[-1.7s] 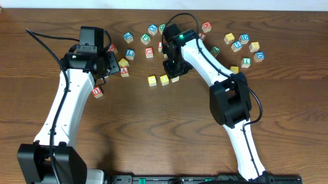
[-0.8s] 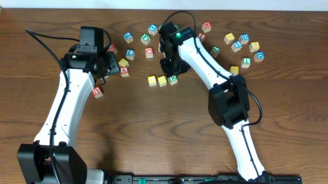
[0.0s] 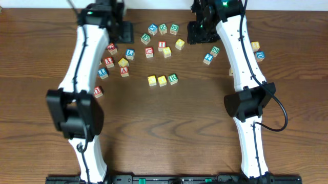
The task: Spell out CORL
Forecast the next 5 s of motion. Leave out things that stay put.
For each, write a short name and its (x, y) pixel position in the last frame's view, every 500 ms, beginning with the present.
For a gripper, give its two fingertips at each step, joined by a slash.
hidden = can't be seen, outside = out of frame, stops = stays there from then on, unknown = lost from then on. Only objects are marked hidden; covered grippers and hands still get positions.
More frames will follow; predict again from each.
robot's left gripper: (116, 36)/(131, 36) (123, 42)/(138, 45) (123, 49)/(137, 51) (125, 52)/(136, 54) (128, 52)/(133, 53) (127, 49)/(133, 50) (158, 58)/(164, 58) (185, 65)/(191, 65) (184, 74)/(189, 74) (182, 75)/(187, 74) (179, 77)/(187, 76)
robot's right gripper: (189, 41)/(200, 40) (189, 43)/(201, 42) (190, 43)/(202, 42) (190, 43)/(202, 42) (189, 43)/(202, 42) (190, 42)/(204, 41) (213, 35)/(226, 36) (236, 34)/(250, 37) stops

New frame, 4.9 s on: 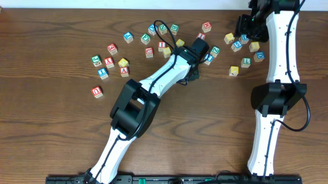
blue L block: hidden hidden (183, 77) (183, 77) (183, 77) (183, 77) (183, 77) (183, 77) (182, 77) (177, 79) (176, 81)
robot's left gripper: (180, 77)/(187, 76) (179, 76)/(188, 76) (165, 52)/(174, 51) (129, 68)/(130, 68) (136, 81)/(136, 80) (131, 79)/(132, 79) (134, 84)/(134, 84) (135, 83)/(136, 83) (143, 83)/(144, 83) (144, 80)/(144, 80) (149, 81)/(150, 81)
robot's right gripper: (235, 35)/(251, 39) (235, 35)/(251, 39) (235, 38)/(250, 41) (214, 61)/(214, 61) (198, 67)/(198, 67) (196, 57)/(196, 57) (194, 71)/(194, 71) (193, 76)/(193, 76) (187, 77)/(187, 77) (182, 77)/(182, 77) (181, 79)/(181, 79)

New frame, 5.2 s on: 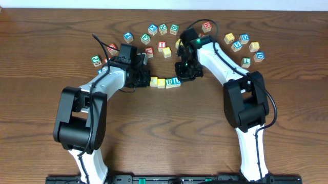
yellow O block: (161, 83) (160, 89) stops
green R block: (169, 83) (168, 91) (168, 93) (168, 93) hidden hidden hidden hidden hidden hidden hidden
robot's left gripper: (149, 81)/(150, 81) (148, 82)/(149, 82) (138, 78)/(138, 78) (101, 56)/(101, 55) (92, 60)/(93, 59) stops
robot's right gripper: (181, 81)/(181, 81) (177, 84)/(177, 84) (184, 77)/(184, 77) (166, 81)/(166, 81) (164, 103)/(164, 103) (163, 99)/(164, 99) (165, 93)/(165, 93) (168, 89)/(169, 89) (169, 84)/(169, 84) (172, 82)/(172, 82) (170, 87)/(170, 87)

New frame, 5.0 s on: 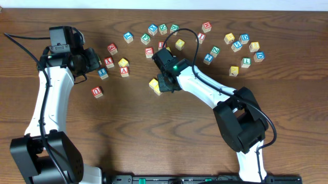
yellow C block: (154, 84) (152, 83) (151, 83) (149, 82) (143, 81) (143, 81) (143, 81) (144, 81) (146, 82) (150, 83) (153, 83)
yellow O block: (159, 90) (158, 90) (156, 89) (154, 87) (151, 84) (151, 84) (151, 84) (151, 84) (154, 84) (158, 85) (160, 85)
robot's left gripper: (93, 62)/(94, 61) (93, 62)/(94, 61) (93, 62)/(94, 62) (93, 63)/(94, 62) (97, 64)/(98, 64) (108, 59)/(108, 58) (132, 70)/(133, 69) (137, 75)/(137, 75) (141, 79)/(142, 79) (145, 83)/(145, 83) (147, 84)/(148, 84)
robot's right gripper: (169, 86)/(169, 86) (168, 96)/(168, 96) (164, 92)/(164, 92) (160, 89)/(160, 89) (156, 82)/(156, 82) (164, 74)/(164, 74) (197, 60)/(197, 60) (200, 61)/(200, 61) (200, 61)/(200, 61) (197, 69)/(197, 69) (195, 69)/(195, 69)

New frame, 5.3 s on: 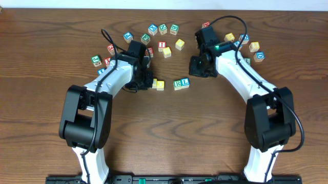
yellow C block: (153, 83) (153, 83) (155, 83) (158, 83) stops
yellow O block: (160, 85) (160, 85) (163, 85) (165, 85) (167, 85) (167, 85) (167, 85) hidden hidden hidden hidden
robot's left gripper: (147, 86)/(148, 86) (147, 86)/(148, 86) (149, 84)/(149, 84) (150, 85)/(151, 85) (155, 85)/(155, 85) (155, 86)/(156, 86) (149, 81)/(150, 81) (125, 60)/(126, 60) (103, 56)/(104, 56) stops
robot's right gripper: (196, 72)/(196, 72) (195, 78)/(195, 78) (191, 83)/(191, 83) (188, 84)/(188, 84) (187, 82)/(187, 82) (188, 82)/(188, 82) (188, 79)/(188, 79) (185, 71)/(185, 71) (164, 93)/(164, 93) stops

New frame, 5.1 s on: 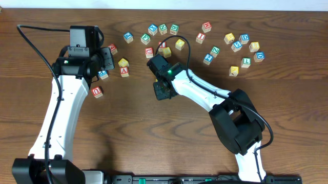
robot's left gripper: (103, 57)/(104, 57) (103, 57)/(104, 57) (103, 58)/(104, 58) (103, 58)/(104, 58) (102, 57)/(103, 57) (71, 55)/(101, 50) stops
robot's right gripper: (166, 94)/(166, 94) (167, 92)/(167, 92) (167, 92)/(167, 92) (168, 93)/(168, 93) (196, 57)/(198, 57) (240, 54)/(270, 62) (267, 56)/(301, 67) (266, 60)/(301, 72) (275, 75)/(304, 86) (258, 96)/(283, 104) (252, 100)/(276, 108)

